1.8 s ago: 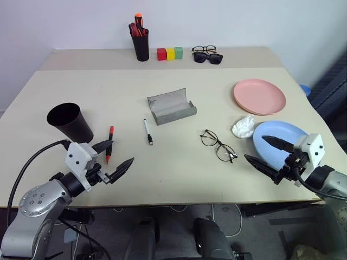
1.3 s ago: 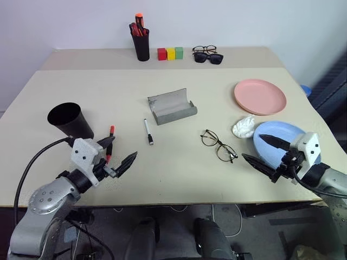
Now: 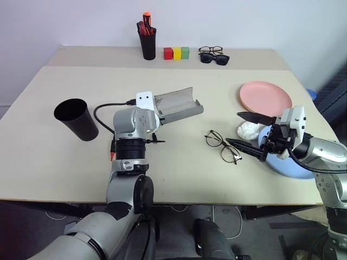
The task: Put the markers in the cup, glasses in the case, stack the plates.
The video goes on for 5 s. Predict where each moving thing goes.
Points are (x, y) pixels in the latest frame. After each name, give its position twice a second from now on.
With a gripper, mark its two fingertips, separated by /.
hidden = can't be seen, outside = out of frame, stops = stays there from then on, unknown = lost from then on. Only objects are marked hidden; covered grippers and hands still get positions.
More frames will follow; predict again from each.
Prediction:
white marker with black cap: (153, 131) (150, 133) (99, 85) (66, 76) hidden hidden hidden hidden hidden hidden hidden
red and black marker: (114, 143) hidden (112, 143) (112, 143) (113, 143) (110, 144) (110, 144) (115, 139) (89, 78) (61, 70) (55, 79)
blue plate: (292, 151) (290, 150) (289, 149) (288, 149) (289, 149) (286, 147) stops
left gripper: (140, 123)/(162, 127) (145, 130)/(153, 130) (97, 78)/(102, 78) (63, 65)/(69, 65) (73, 75)/(94, 76) (98, 112)/(128, 114) (93, 140)/(117, 139) (110, 134)/(119, 134) (87, 78)/(92, 78) (58, 71)/(65, 71) (52, 79)/(58, 79)
right gripper: (236, 113)/(226, 139) (235, 110)/(223, 135) (222, 102)/(211, 127) (205, 99)/(197, 125) (199, 101)/(192, 129) (202, 102)/(194, 128) (205, 100)/(196, 126) (207, 99)/(197, 124) (198, 99)/(190, 127) (188, 107)/(183, 136) (186, 109)/(181, 136)

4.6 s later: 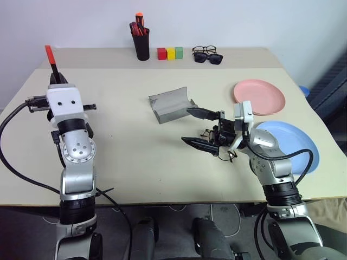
red and black marker: (56, 71) (54, 81) (53, 88) (65, 104) (78, 121) (82, 123) stops
gray glasses case: (173, 106) (173, 106) (173, 106) (174, 105) (174, 105) (176, 105) (178, 106) (182, 117) (178, 134) (189, 138) (184, 136)
round thin-framed eyeglasses: (219, 146) (219, 146) (219, 146) (220, 146) (220, 146) (222, 146) (223, 147) (223, 146) (225, 150) (233, 152) (234, 152)
left gripper: (53, 73)/(60, 73) (51, 81)/(58, 80) (50, 87)/(56, 86) (100, 93)/(109, 99) (149, 99)/(161, 112) (170, 107)/(180, 122) (176, 117)/(181, 123) (176, 130)/(179, 134) (168, 148)/(170, 153) (178, 151)/(181, 155) (175, 149)/(177, 153)
right gripper: (186, 109)/(181, 138) (187, 109)/(181, 136) (187, 108)/(181, 134) (212, 118)/(201, 142) (237, 129)/(222, 149) (265, 130)/(246, 150) (270, 124)/(250, 144) (265, 124)/(246, 145) (259, 128)/(241, 149) (257, 128)/(239, 149) (254, 130)/(237, 152)

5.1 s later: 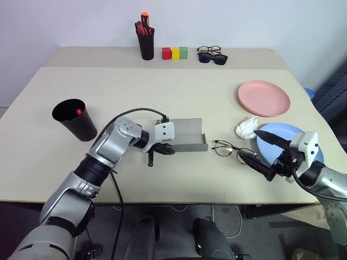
red and black marker: (83, 123) (83, 123) (79, 126) (79, 126) (78, 126) (78, 126) (76, 126) (73, 127) (76, 126) stops
gray glasses case: (182, 135) (181, 136) (177, 136) (177, 136) (176, 136) (176, 136) (175, 136) (173, 137) (176, 137) stops
round thin-framed eyeglasses: (234, 152) (234, 152) (230, 150) (231, 150) (230, 146) (204, 133) (183, 133) (180, 137) (183, 138) stops
blue plate: (290, 149) (290, 149) (285, 147) (286, 147) (284, 147) (285, 147) (284, 146) (282, 145) (284, 146) stops
crumpled white tissue: (247, 128) (247, 128) (242, 127) (243, 127) (242, 127) hidden (241, 127) stops
left gripper: (173, 148)/(175, 153) (177, 143)/(181, 166) (156, 142)/(156, 173) (144, 157)/(140, 190) (144, 155)/(142, 188) (143, 156)/(142, 189) (143, 158)/(142, 191) (140, 152)/(143, 185) (141, 123)/(150, 146) (160, 113)/(164, 125) (174, 105)/(175, 107)
right gripper: (253, 131)/(237, 152) (250, 132)/(234, 152) (238, 140)/(227, 159) (233, 139)/(223, 157) (227, 143)/(226, 146) (203, 130)/(202, 133) (182, 130)/(181, 134) (183, 130)/(182, 139) (203, 119)/(199, 142) (224, 136)/(215, 157) (233, 145)/(220, 165)

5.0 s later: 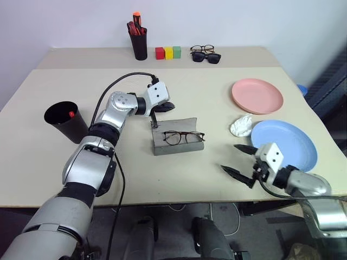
red and black marker: (76, 126) (78, 125) (81, 123) (81, 123) (81, 123) (83, 122) (83, 122) (81, 123) (82, 123) (78, 126) (78, 126)
gray glasses case: (176, 136) (177, 136) (179, 136) (179, 136) (179, 136) (181, 136) (182, 138) (182, 150) (183, 153) (180, 153) (180, 153)
left gripper: (174, 105)/(175, 107) (169, 105)/(170, 107) (166, 106)/(168, 108) (170, 101)/(171, 103) (177, 116)/(179, 118) (175, 119)/(176, 121) (179, 115)/(181, 118) (179, 141)/(181, 144) (194, 138)/(195, 145) (201, 133)/(205, 160) (203, 131)/(209, 156)
right gripper: (233, 145)/(220, 165) (214, 140)/(204, 161) (210, 139)/(199, 160) (237, 148)/(223, 170) (237, 138)/(222, 160) (234, 135)/(219, 157) (234, 136)/(220, 158) (237, 139)/(222, 158) (258, 138)/(239, 153) (268, 144)/(250, 155) (264, 149)/(258, 153)

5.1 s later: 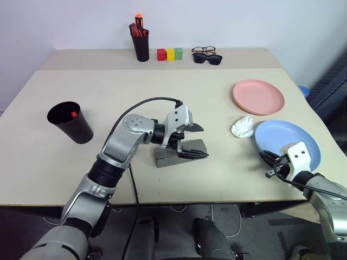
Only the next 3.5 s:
red and black marker: (78, 126) (78, 126) (73, 128) (74, 127) (71, 129) (71, 129) (72, 128) (76, 127)
blue plate: (287, 147) (294, 84) (257, 94) (256, 93) (251, 93) (251, 93) (254, 92) (257, 94)
crumpled white tissue: (242, 127) (242, 127) (239, 126) (240, 126) (237, 119) (241, 88) (253, 94) (255, 95)
left gripper: (204, 130)/(209, 155) (206, 128)/(212, 152) (185, 126)/(196, 147) (182, 127)/(195, 147) (180, 124)/(192, 144) (176, 124)/(189, 143) (161, 123)/(178, 140) (130, 133)/(150, 148)
right gripper: (263, 150)/(259, 152) (267, 94)/(264, 97) (244, 91)/(239, 93) (247, 109)/(234, 118) (239, 116)/(232, 119) (245, 80)/(241, 84) (262, 77)/(255, 85) (254, 127)/(245, 136)

